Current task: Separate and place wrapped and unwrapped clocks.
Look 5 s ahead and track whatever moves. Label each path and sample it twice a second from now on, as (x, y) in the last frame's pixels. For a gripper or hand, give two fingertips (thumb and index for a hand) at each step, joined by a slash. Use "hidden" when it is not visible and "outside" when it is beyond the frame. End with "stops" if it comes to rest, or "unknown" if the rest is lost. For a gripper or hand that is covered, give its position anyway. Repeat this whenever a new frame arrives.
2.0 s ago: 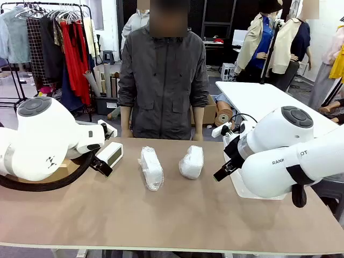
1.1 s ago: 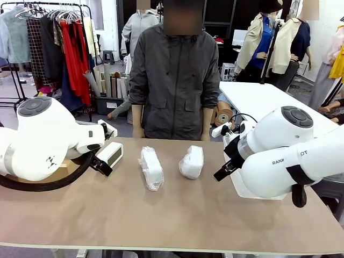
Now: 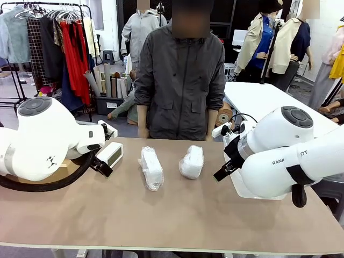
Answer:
robot's left gripper: (109, 176)/(91, 164) (111, 179)/(97, 166) (100, 168)/(91, 153) (102, 171)/(92, 156) (100, 168)/(92, 153) (91, 155)/(91, 140) (77, 139)/(84, 122) (82, 130)/(87, 115) (81, 135)/(88, 121) (78, 120)/(85, 109) (77, 115)/(83, 104)
robot's right gripper: (232, 166)/(216, 178) (241, 170)/(226, 185) (244, 180)/(229, 198) (245, 177)/(230, 195) (235, 172)/(221, 189) (220, 154)/(209, 167) (227, 128)/(220, 140) (231, 120)/(227, 131) (229, 118)/(227, 129) (229, 111)/(233, 122) (232, 106)/(236, 117)

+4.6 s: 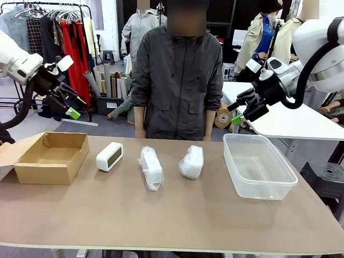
hand on the left: (146, 143)/(142, 149) (146, 143)/(142, 149) (147, 143)/(143, 149) (152, 138)/(147, 145) (158, 131)/(153, 140) (162, 126)/(157, 135) (160, 127)/(155, 135) stops
robot's left gripper: (78, 118)/(85, 107) (77, 115)/(83, 104) (77, 115)/(83, 104) (77, 115)/(83, 104) (77, 115)/(83, 104) (77, 115)/(83, 104) (75, 115)/(80, 104) (95, 107)/(94, 99) (126, 125)/(119, 116) (126, 125)/(119, 116) (126, 131)/(108, 125)

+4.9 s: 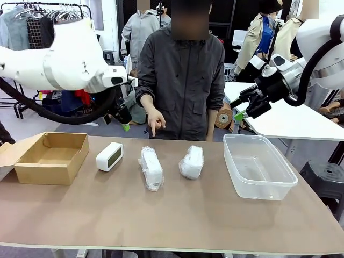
long bubble-wrapped white clock: (152, 168) (152, 168) (152, 168) (152, 168) (152, 168) (152, 168) (152, 168) (152, 166) (145, 148) (137, 114) (133, 96)
hand on the left: (160, 126)/(154, 136) (159, 126)/(154, 136) (159, 126)/(154, 136) (158, 126)/(153, 135) outside outside outside outside outside (147, 133)/(144, 138) (148, 125)/(147, 130)
hand on the right: (206, 146)/(208, 152) (206, 146)/(208, 152) (206, 146)/(208, 152) (205, 144)/(207, 150) (204, 142)/(206, 148) (203, 144)/(205, 150) (203, 145)/(205, 151) (204, 146)/(206, 151) (204, 146)/(206, 152) (205, 145)/(207, 151) (205, 139)/(206, 145)
robot's left gripper: (127, 129)/(111, 122) (136, 139)/(112, 138) (166, 145)/(144, 149) (168, 146)/(145, 150) (164, 157)/(143, 160) (164, 163)/(143, 167) (161, 168)/(146, 170) (158, 166)/(147, 168) (151, 146)/(139, 147) (145, 117)/(132, 115) (143, 95)/(129, 93)

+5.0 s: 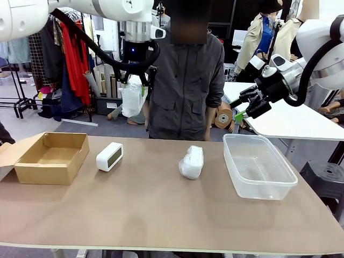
long bubble-wrapped white clock: (133, 96) (134, 95) (134, 94) (134, 94) (131, 94) (113, 94) (85, 102) (56, 111) (52, 117) (50, 129) (45, 142)
robot's left gripper: (143, 95)/(129, 93) (144, 93)/(130, 91) (144, 93)/(130, 91) (144, 93)/(130, 91) (144, 93)/(130, 91) (120, 92)/(106, 89) (78, 101)/(62, 97) (59, 114)/(45, 109) (60, 115)/(46, 109) (60, 130)/(46, 125) (54, 142)/(41, 137)

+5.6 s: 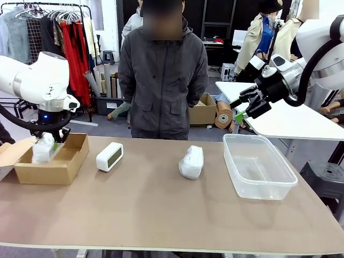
long bubble-wrapped white clock: (45, 150) (42, 156) (40, 158) stops
robot's left gripper: (54, 149)/(41, 146) (50, 156)/(38, 153) (47, 160)/(35, 157) (46, 161)/(31, 158) (53, 153)/(30, 147) (59, 140)/(35, 135) (59, 143)/(35, 138) (68, 135)/(50, 129) (70, 120)/(64, 114) (67, 112)/(74, 102) (61, 109)/(73, 98)

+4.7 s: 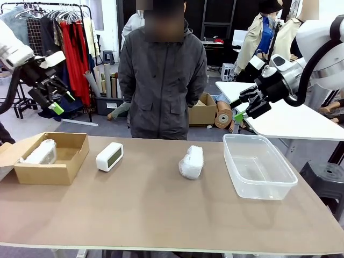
hand on the right: outside outside (191, 142)/(195, 148) (187, 127)/(193, 137) (185, 119)/(192, 132) (184, 121)/(191, 136) (185, 120)/(192, 134) stops

